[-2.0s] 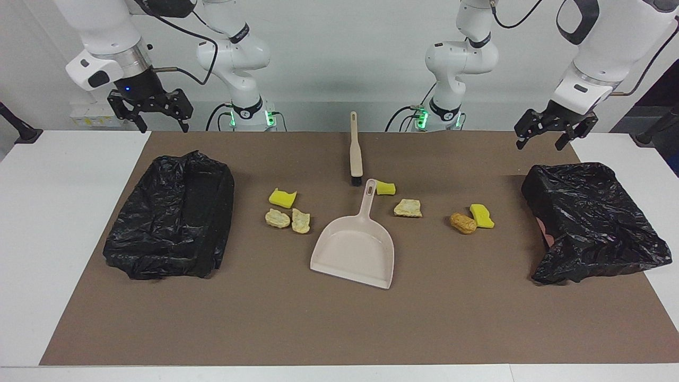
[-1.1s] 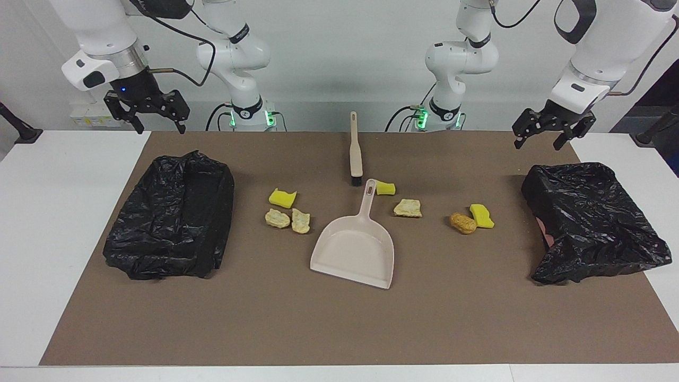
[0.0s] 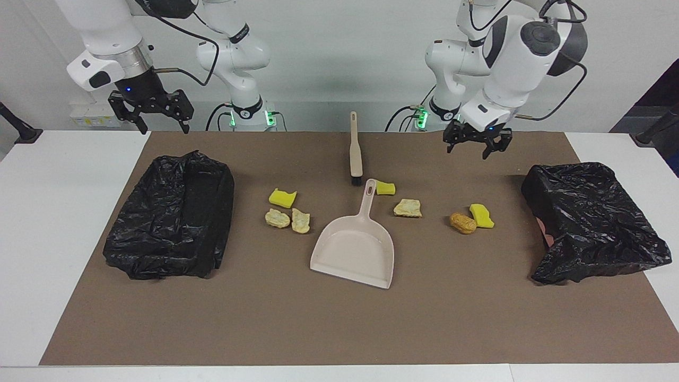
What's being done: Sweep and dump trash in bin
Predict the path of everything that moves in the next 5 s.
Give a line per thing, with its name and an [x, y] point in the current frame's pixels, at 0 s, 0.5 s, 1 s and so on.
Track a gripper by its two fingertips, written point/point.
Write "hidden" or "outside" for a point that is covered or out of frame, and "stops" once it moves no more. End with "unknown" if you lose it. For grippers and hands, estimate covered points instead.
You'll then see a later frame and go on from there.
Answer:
beige hand brush: [355, 154] [355, 154] [355, 154] [355, 154] [355, 154] [355, 154] [357, 153] [359, 152] [368, 151] [418, 176] [484, 205]
robot's left gripper: [447, 151]/[479, 156] [386, 145]/[416, 148] [350, 142]/[376, 145] [342, 139]/[366, 140] [348, 138]/[355, 138] [348, 138]/[355, 138] [348, 136]/[358, 135] [350, 133]/[357, 133] [368, 140]/[375, 138] [413, 161]/[421, 159] [475, 189]/[482, 187]
robot's right gripper: [146, 132]/[185, 131] [146, 132]/[185, 131] [146, 132]/[185, 131] [146, 132]/[185, 131] [146, 132]/[185, 131] [147, 132]/[186, 131] [153, 132]/[193, 130] [157, 132]/[196, 131] [159, 132]/[197, 131] [188, 131]/[225, 132] [276, 160]/[308, 165]

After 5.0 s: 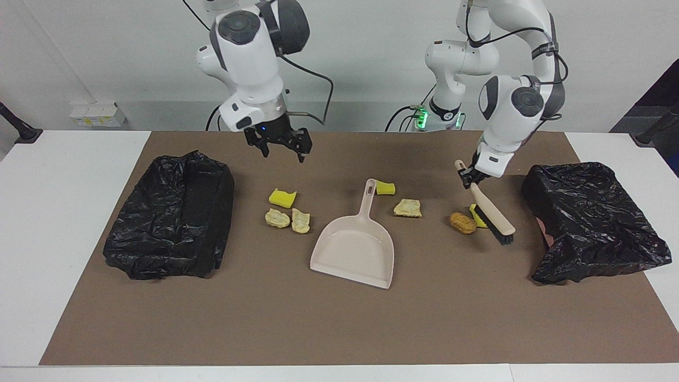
beige dustpan: [354, 246] [354, 246] [354, 246] [354, 246] [352, 244] [345, 233] [324, 203] [342, 188] [354, 191] stops
beige hand brush: [488, 207] [523, 212] [492, 214] [467, 211] [446, 203] [435, 198] [434, 198] [427, 196] [408, 188] [381, 178] [380, 177]
yellow-green sponge: [385, 188] [385, 188] [385, 188] [385, 188] [385, 188] [385, 188] [385, 188] [384, 187] [378, 183] [359, 178] [349, 182]
yellow-green sponge: [482, 215] [482, 215] [476, 213] [452, 208] [432, 201] [422, 196] [421, 196] [413, 194] [394, 189] [368, 178] [360, 180]
small croissant: [407, 208] [407, 208] [407, 208] [407, 208] [403, 208] [397, 207] [397, 207] [393, 207] [382, 207] [363, 206] [355, 205]
golden-brown bread roll: [463, 223] [463, 223] [463, 223] [447, 222] [427, 217] [417, 216] [416, 217] [410, 218] [396, 219] [385, 222] [385, 222]
robot's left gripper: [479, 189]/[486, 187] [507, 190]/[515, 190] [483, 192]/[490, 193] [460, 189]/[467, 190] [443, 180]/[451, 181] [431, 176]/[439, 176] [429, 175]/[436, 176] [427, 174]/[434, 175] [409, 168]/[417, 169] [370, 153]/[377, 154] [377, 153]/[385, 154]
robot's right gripper: [281, 163]/[313, 168] [354, 192]/[382, 199] [353, 195]/[381, 202] [355, 198]/[377, 203] [359, 201]/[369, 203] [325, 194]/[335, 191] [274, 166]/[281, 159] [297, 172]/[301, 165] [315, 175]/[319, 168] stops

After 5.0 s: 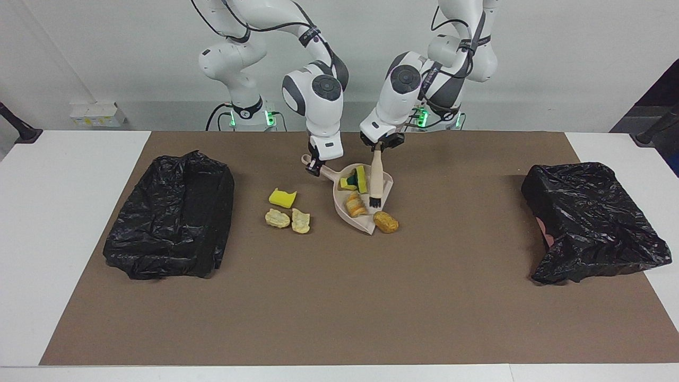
beige dustpan: [359, 192] [359, 194] [359, 194] [359, 195] [346, 193] [282, 186] [195, 179] [167, 175] [153, 173] [160, 173] [203, 174]
beige hand brush: [377, 175] [411, 196] [416, 202] [380, 197] [393, 199] [396, 195] [379, 181] [377, 179] stops
yellow-green sponge: [349, 183] [352, 180] [352, 180] [352, 181] [340, 179] [278, 168] [191, 160] [168, 161] [175, 176] [187, 186] [187, 187]
yellow-green sponge: [360, 179] [364, 183] [364, 183] [364, 184] [352, 181] [293, 172] [209, 164] [185, 163] [191, 168] [196, 171] [197, 173]
small croissant: [355, 205] [354, 207] [354, 207] [347, 202] [332, 199] [265, 191] [176, 185] [161, 186] [188, 198] [194, 201] [193, 201]
golden-brown bread roll: [385, 222] [385, 223] [385, 223] [358, 211] [344, 208] [276, 201] [187, 196] [175, 197] [202, 209] stops
robot's left gripper: [374, 151]/[381, 152] [412, 183]/[420, 184] [390, 179]/[397, 181] [387, 170]/[394, 173] [398, 179]/[406, 178] [374, 170]/[381, 169] [368, 159]/[377, 159] [371, 168]/[395, 167] [402, 188]/[429, 187] [450, 194]/[480, 193] [508, 182]/[539, 182]
robot's right gripper: [316, 176]/[321, 169] [316, 176]/[321, 169] [317, 175]/[322, 169] [317, 175]/[322, 169] [301, 171]/[307, 164] [211, 152]/[220, 145] [123, 146]/[133, 139] [92, 148]/[99, 139] [93, 153]/[97, 144] [94, 133]/[99, 123] [176, 129]/[187, 124]

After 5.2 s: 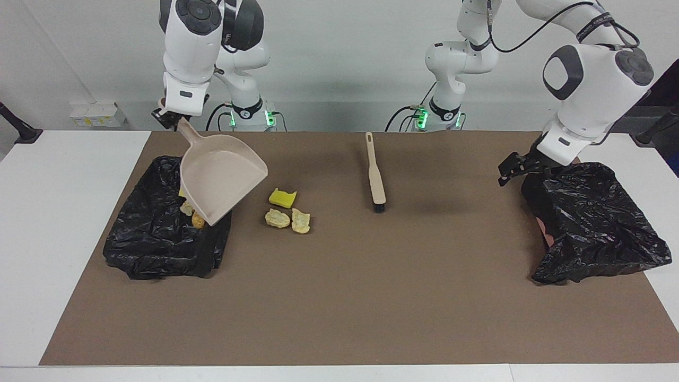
beige dustpan: [219, 174] [318, 234] [342, 263] [373, 288] [392, 283] [392, 283] [392, 283] [392, 283] [393, 284] [404, 290] [428, 296]
beige hand brush: [375, 176] [375, 176] [375, 176] [375, 176] [375, 176] [375, 176] [375, 176] [375, 176] [375, 175] [367, 171] [328, 168]
robot's left gripper: [517, 175]/[548, 175] [517, 164]/[550, 164] [517, 163]/[550, 163] [512, 162]/[546, 162] [501, 162]/[536, 164] [460, 191]/[494, 195] [405, 219]/[436, 219] [373, 224]/[403, 224] [373, 228]/[392, 228] [388, 234]/[398, 234] [424, 235]/[435, 236]
robot's right gripper: [209, 138]/[220, 134] [300, 179]/[311, 178] [353, 230]/[364, 230] [378, 232]/[389, 231] [370, 232]/[396, 229] [364, 194]/[394, 190] [361, 163]/[388, 159] [356, 154]/[380, 151] [361, 154]/[379, 151] [366, 154]/[373, 153] [326, 134]/[334, 134]

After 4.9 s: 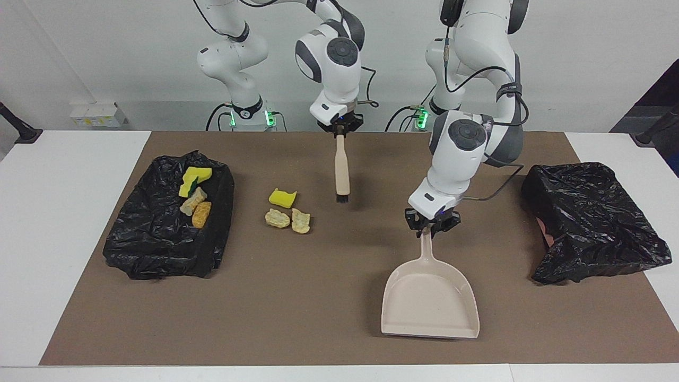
beige dustpan: [430, 296] [421, 296] [399, 283] [371, 238] [357, 212] [356, 210] [368, 217] [393, 215] [424, 202] [451, 202] [512, 208]
beige hand brush: [342, 163] [282, 183] [255, 196] [275, 200] [306, 199] [319, 189] [305, 164] [325, 150] [345, 154] [360, 168] [363, 172]
yellow-green sponge: [282, 198] [282, 198] [282, 198] [296, 198] [331, 191] [368, 203] [382, 210] [406, 209] [437, 195] [462, 197] [521, 202]
small croissant: [277, 219] [277, 219] [277, 219] [293, 216] [322, 214] [344, 214] [358, 220] [383, 218] [411, 204] [439, 205] [499, 212]
small croissant: [300, 221] [300, 221] [300, 221] [313, 222] [333, 226] [346, 231] [363, 239] [388, 237] [414, 223] [445, 223] [510, 230]
robot's left gripper: [420, 236]/[430, 236] [430, 236]/[440, 241] [436, 236]/[442, 244] [420, 215]/[422, 224] [404, 198]/[405, 206] [401, 197]/[402, 204] [421, 206]/[424, 214] [471, 194]/[473, 203] [492, 192]/[494, 201] [529, 191]/[532, 200] [577, 192]/[583, 201]
robot's right gripper: [339, 138]/[346, 138] [270, 161]/[278, 162] [255, 168]/[263, 169] [273, 172]/[281, 173] [304, 172]/[311, 172] [326, 164]/[334, 164] [297, 129]/[306, 129] [331, 124]/[338, 123] [355, 140]/[362, 140] [357, 148]/[363, 148] [356, 150]/[366, 150]

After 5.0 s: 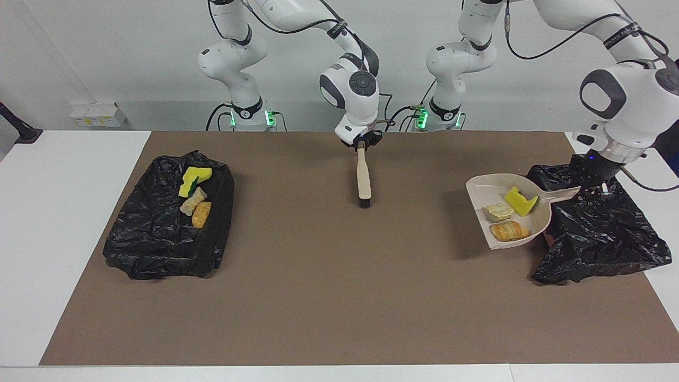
beige dustpan: [511, 208] [522, 209] [602, 207] [635, 209] [658, 205] [621, 219] [568, 237] [511, 242] [445, 242] [394, 246] [374, 264]
yellow-green sponge: [520, 202] [530, 203] [610, 197] [639, 199] [604, 208] [596, 210] hidden [596, 210] stops
small croissant: [499, 212] [508, 213] [585, 212] [588, 230] [591, 232] [591, 231] hidden [591, 231] stops
small croissant: [509, 230] [520, 232] [604, 230] [629, 234] [609, 250] [604, 253] hidden [604, 253] stops
robot's left gripper: [573, 192]/[578, 201] [637, 186]/[645, 194] outside outside outside [672, 167]/outside [597, 180]/[611, 185] [518, 183]/[530, 186] [436, 179]/[447, 181] [376, 201]/[387, 202] [357, 221]/[367, 221]
robot's right gripper: [357, 150]/[365, 150] [340, 163]/[366, 162] [300, 175]/[329, 178] [228, 168]/[260, 174] [184, 148]/[218, 156] [160, 131]/[196, 137] [132, 120]/[170, 125] [135, 122]/[173, 125] [141, 115]/[179, 117] [152, 118]/[190, 118] [151, 118]/[190, 119]

